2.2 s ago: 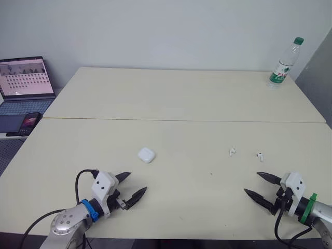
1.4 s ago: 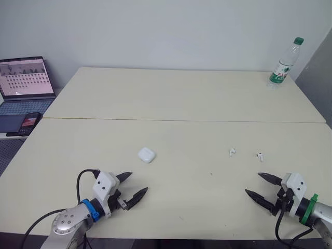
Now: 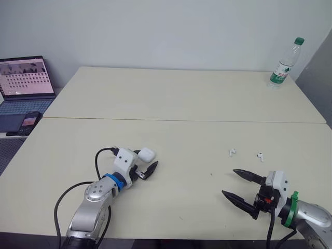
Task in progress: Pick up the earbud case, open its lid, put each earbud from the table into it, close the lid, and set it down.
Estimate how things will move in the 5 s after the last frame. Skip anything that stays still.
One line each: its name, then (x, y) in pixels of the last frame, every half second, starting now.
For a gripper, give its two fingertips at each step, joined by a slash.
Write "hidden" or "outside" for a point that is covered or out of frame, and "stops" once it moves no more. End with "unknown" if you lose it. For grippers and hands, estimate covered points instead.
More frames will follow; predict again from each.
white earbud case: (147, 155) (155, 145) (174, 129) (189, 132) (189, 131) (198, 133) (198, 144) (190, 149) (187, 151) stops
left gripper: (142, 150)/(158, 161) (151, 140)/(163, 150) (171, 122)/(181, 136) (187, 123)/(195, 140) (188, 122)/(197, 139) (178, 133)/(185, 152) (179, 143)/(182, 161) (186, 146)/(186, 164) (187, 149)/(187, 163) (186, 152)/(187, 159) (187, 153)/(188, 159)
right gripper: (222, 190)/(233, 170) (217, 173)/(230, 157) (202, 140)/(213, 135) (188, 130)/(193, 130) (187, 131)/(192, 132) (197, 135)/(201, 135) (198, 147)/(201, 140) (190, 153)/(193, 144) (187, 155)/(190, 146) (187, 157)/(189, 145) (189, 152)/(193, 132)

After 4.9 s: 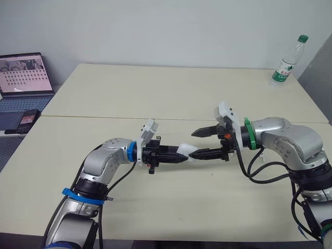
white earbud case: (187, 153) (187, 154) (177, 134) (166, 142) (163, 141) (161, 142) (158, 144) (147, 138) (142, 136) (143, 135) (145, 136)
white earbud: hidden (232, 152) (232, 152) (232, 152) hidden (185, 129) (186, 129) (186, 129) hidden hidden (206, 148)
left gripper: (187, 152)/(188, 158) (186, 155)/(187, 162) (176, 135)/(180, 141) (165, 143)/(170, 148) (162, 143)/(166, 148) (160, 143)/(165, 148) (157, 145)/(162, 149) (146, 140)/(152, 143) (141, 138)/(147, 141) (142, 137)/(148, 140) (144, 138)/(150, 141)
right gripper: (188, 155)/(191, 135) (194, 139)/(200, 121) (223, 147)/(236, 134) (227, 155)/(239, 146) (229, 152)/(237, 148) (231, 151)/(237, 147) (216, 146)/(224, 141) (183, 128)/(194, 122) (180, 127)/(188, 123) (190, 136)/(194, 133) (224, 170)/(224, 162)

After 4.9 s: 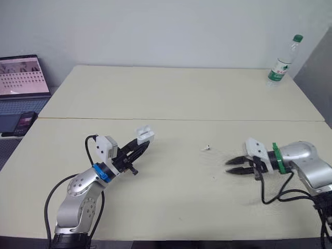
white earbud case: (145, 136) (146, 137) (147, 137) (148, 138) (149, 138) (149, 139) (150, 140) (150, 142) (152, 143) stops
white earbud: (206, 148) hidden hidden hidden hidden hidden (244, 185) (247, 190) stops
left gripper: (144, 137)/(150, 141) (145, 138)/(151, 142) (146, 139)/(152, 142) (147, 140)/(153, 143) (148, 140)/(154, 143) (148, 140)/(154, 144) (148, 142)/(154, 146) (149, 144)/(154, 148) (151, 144)/(157, 148) stops
right gripper: (226, 171)/(225, 163) (216, 164)/(220, 157) (207, 157)/(214, 151) (198, 150)/(209, 145) (201, 151)/(207, 148) (217, 166)/(220, 161) (240, 190)/(238, 180) (244, 196)/(240, 181) (245, 198)/(245, 181) (242, 198)/(246, 184) (242, 198)/(246, 183)

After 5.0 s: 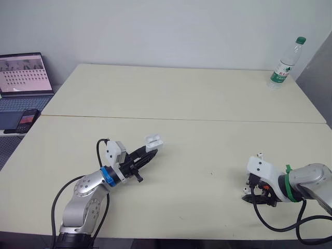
white earbud case: (154, 144) (154, 144) (159, 140) (179, 124) (196, 118) (195, 118) (195, 119) (195, 121) (194, 123) (191, 122) (195, 122)
white earbud: (247, 191) (247, 191) (240, 178) (215, 124) (203, 103) (195, 113) (194, 115) (193, 116) (192, 119) (188, 121) (192, 121)
left gripper: (153, 145)/(158, 149) (153, 146)/(158, 150) (157, 142)/(162, 146) (179, 126)/(184, 130) (195, 120)/(201, 125) (194, 119)/(199, 125) (194, 121)/(199, 126) (193, 122)/(199, 128) (193, 124)/(198, 130) (189, 125)/(195, 130) (193, 124)/(198, 129)
right gripper: (242, 198)/(246, 183) (243, 197)/(246, 185) (238, 181)/(240, 177) (210, 126)/(214, 123) (197, 103)/(203, 102) (189, 113)/(195, 112) (189, 115)/(195, 114) (189, 116)/(195, 115) (188, 121)/(194, 118) (182, 123)/(192, 118) (191, 120)/(207, 112)

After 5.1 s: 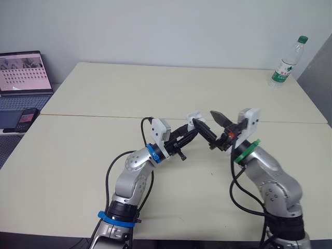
white earbud case: (196, 122) (190, 123) (181, 131) (178, 128) (168, 119) (164, 120) (172, 133) (173, 134) (175, 135) stops
white earbud: (193, 121) (187, 123) (178, 132) (175, 129) (165, 119) (161, 120) (169, 133) (170, 134) (172, 135) stops
white earbud: hidden (260, 156) hidden hidden (258, 155) (254, 179) (255, 182) (254, 182) (254, 182) (254, 182) (231, 159)
left gripper: (194, 123)/(199, 129) (189, 125)/(194, 130) (179, 132)/(184, 138) (176, 129)/(182, 135) (167, 120)/(172, 125) (162, 121)/(167, 126) (171, 134)/(175, 141) (171, 135)/(176, 141) (174, 136)/(178, 142) stops
right gripper: (193, 119)/(210, 111) (230, 130)/(246, 121) (254, 157)/(270, 151) (254, 155)/(261, 152) (254, 157)/(256, 152) (250, 183)/(247, 177) (252, 188)/(248, 180) (253, 190)/(249, 174) (247, 187)/(251, 173) (248, 187)/(252, 176) (238, 173)/(241, 169)

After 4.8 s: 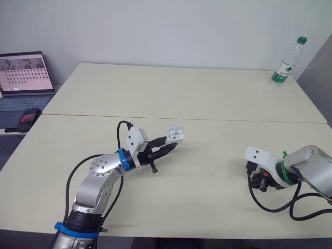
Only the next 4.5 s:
white earbud case: (175, 136) (179, 133) (186, 126) (187, 123) (187, 120) (190, 129) (192, 136) (193, 141) (195, 145) (198, 152)
white earbud: (172, 136) (176, 133) (183, 126) (184, 123) (185, 120) (186, 129) (187, 135) hidden hidden hidden
white earbud: hidden (226, 150) (206, 113) (199, 115) (192, 118) (194, 129) (197, 136) hidden hidden hidden
left gripper: (173, 137)/(177, 143) (177, 133)/(182, 139) (184, 127)/(189, 132) (185, 124)/(190, 130) (187, 121)/(192, 127) (188, 131)/(192, 137) (190, 138)/(193, 145) (192, 142)/(194, 148) (194, 145)/(196, 151) (197, 151)/(200, 156)
right gripper: (249, 185)/(251, 180) (223, 152)/(226, 148) (202, 115)/(207, 110) (198, 116)/(206, 108) (194, 117)/(206, 106) (207, 115)/(214, 110) (203, 127)/(205, 124) (209, 139)/(210, 137) (218, 151)/(220, 149) (231, 160)/(232, 158)

